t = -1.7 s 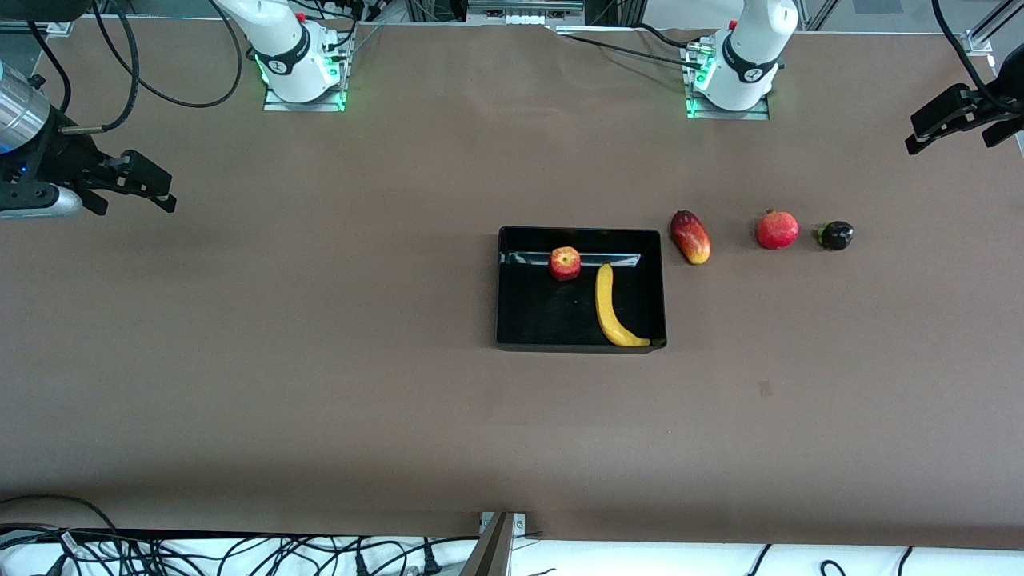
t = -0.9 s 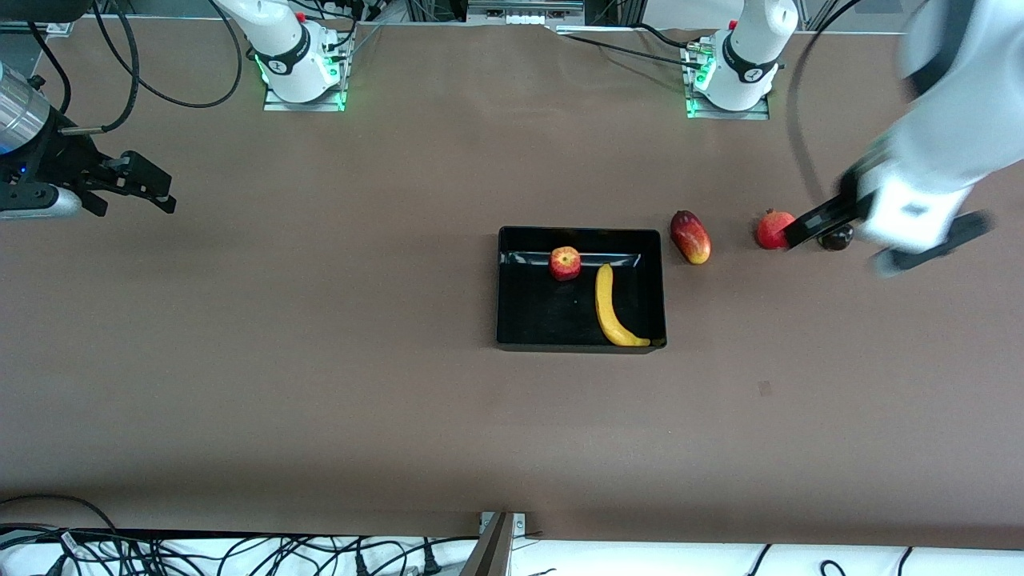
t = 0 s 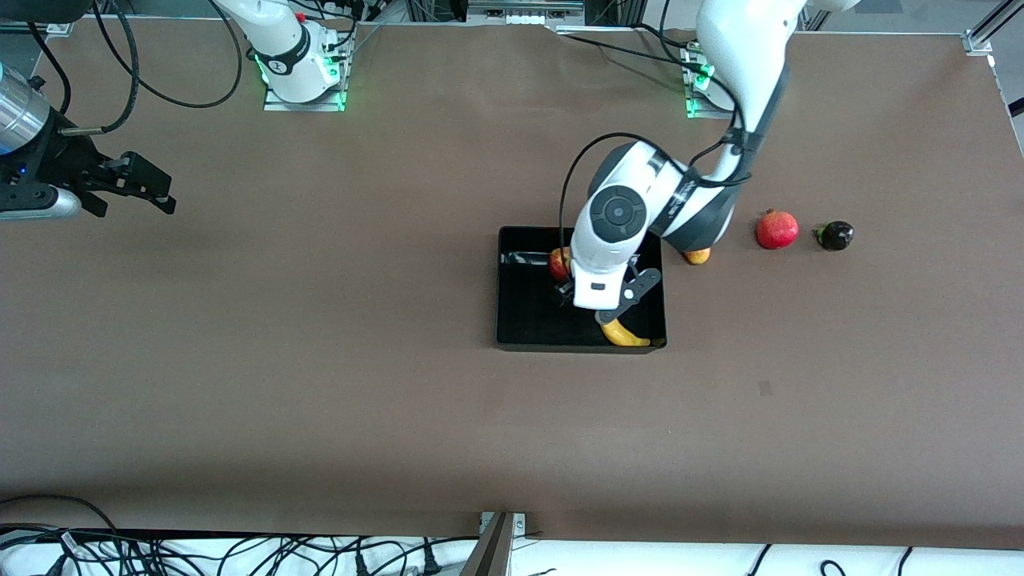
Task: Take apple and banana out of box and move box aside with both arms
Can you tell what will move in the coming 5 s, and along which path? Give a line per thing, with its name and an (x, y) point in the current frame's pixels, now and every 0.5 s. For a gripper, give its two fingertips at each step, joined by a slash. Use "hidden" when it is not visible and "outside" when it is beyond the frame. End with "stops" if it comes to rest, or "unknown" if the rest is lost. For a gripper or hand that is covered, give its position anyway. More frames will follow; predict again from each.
red-yellow apple: (565, 262) hidden hidden hidden hidden (699, 288) (780, 337) (784, 353) stops
robot's left gripper: (566, 297)/(600, 268) (543, 291)/(576, 267) (538, 279)/(571, 257) (535, 271)/(561, 255) (560, 272)/(587, 255) (694, 300)/(727, 287) (775, 346)/(807, 339) (765, 363)/(796, 357) (763, 354)/(807, 345) (654, 306)/(700, 291) (597, 317)/(639, 304)

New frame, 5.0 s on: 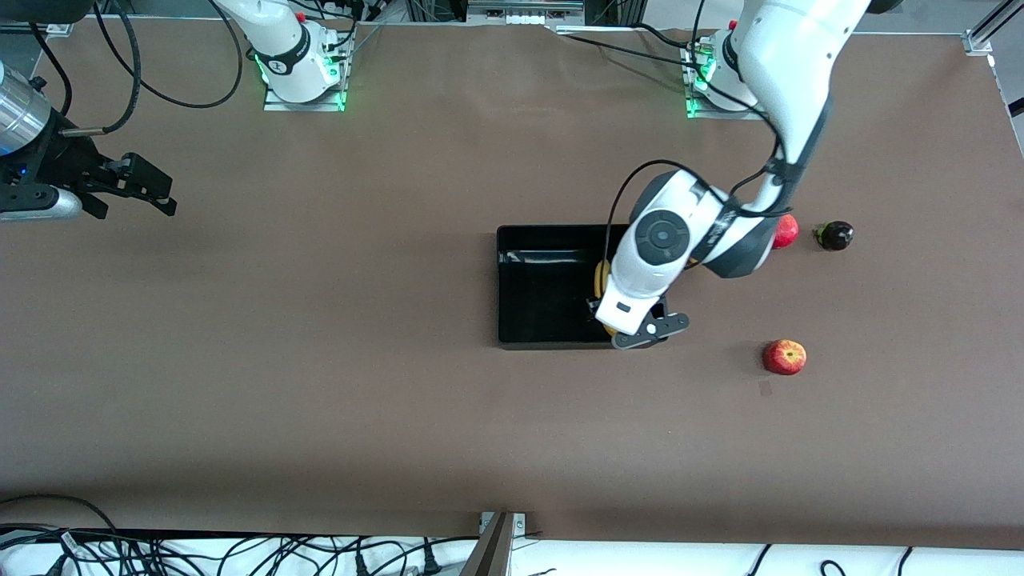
yellow banana: (613, 307) (613, 307) (613, 307) (670, 310) (783, 330) (872, 367) (855, 364) (845, 359) stops
robot's left gripper: (597, 317)/(639, 304) (576, 305)/(614, 290) (584, 300)/(602, 292) (617, 288)/(620, 286) (771, 306)/(771, 306) (844, 349)/(844, 349) (830, 341)/(830, 341) (821, 335)/(836, 339) (821, 325)/(865, 335) (829, 306)/(881, 309) (831, 264)/(889, 260)
robot's right gripper: (108, 213)/(171, 210) (107, 217)/(170, 214) (113, 228)/(176, 225) (115, 228)/(178, 225) (116, 229)/(178, 225) (113, 229)/(175, 226) (100, 229)/(163, 227) (104, 229)/(167, 227) (114, 231)/(177, 228) (129, 238)/(190, 234) (166, 230)/(226, 222)

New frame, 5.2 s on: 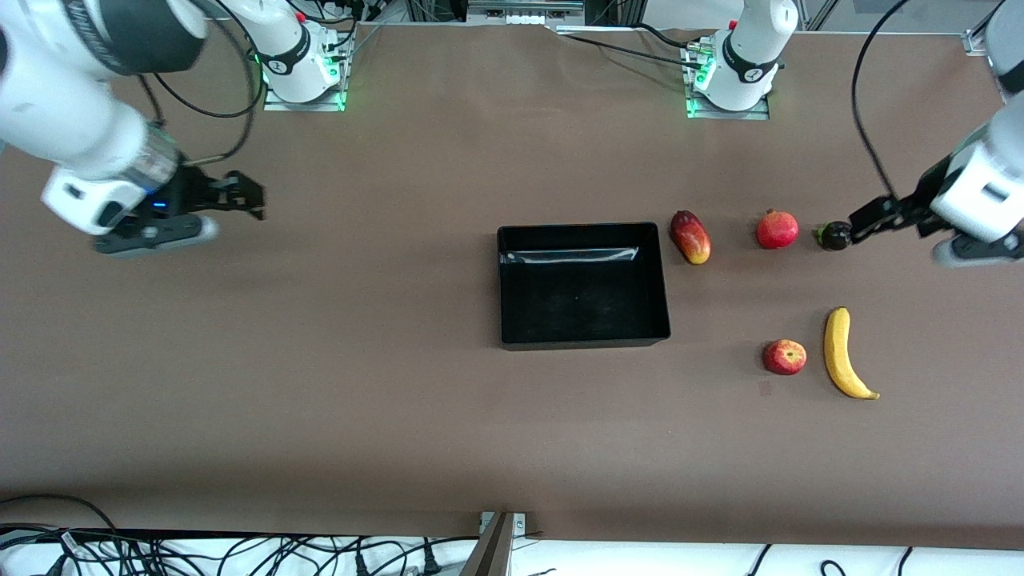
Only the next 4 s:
black rectangular box: (582, 286) (582, 286) (582, 286) (582, 286) (547, 302) (420, 314) (304, 318) stops
robot's left gripper: (854, 239)/(916, 233) (899, 169)/(967, 162) (890, 129)/(960, 122) (891, 129)/(960, 122) (907, 131)/(975, 121) stops
robot's right gripper: (201, 226)/(259, 215) (406, 253)/(454, 246) (481, 263)/(523, 258) (492, 273)/(513, 271) (470, 293)/(472, 292) (327, 314)/(329, 314) (218, 317)/(220, 316) (221, 309)/(223, 309) (182, 314)/(216, 308)

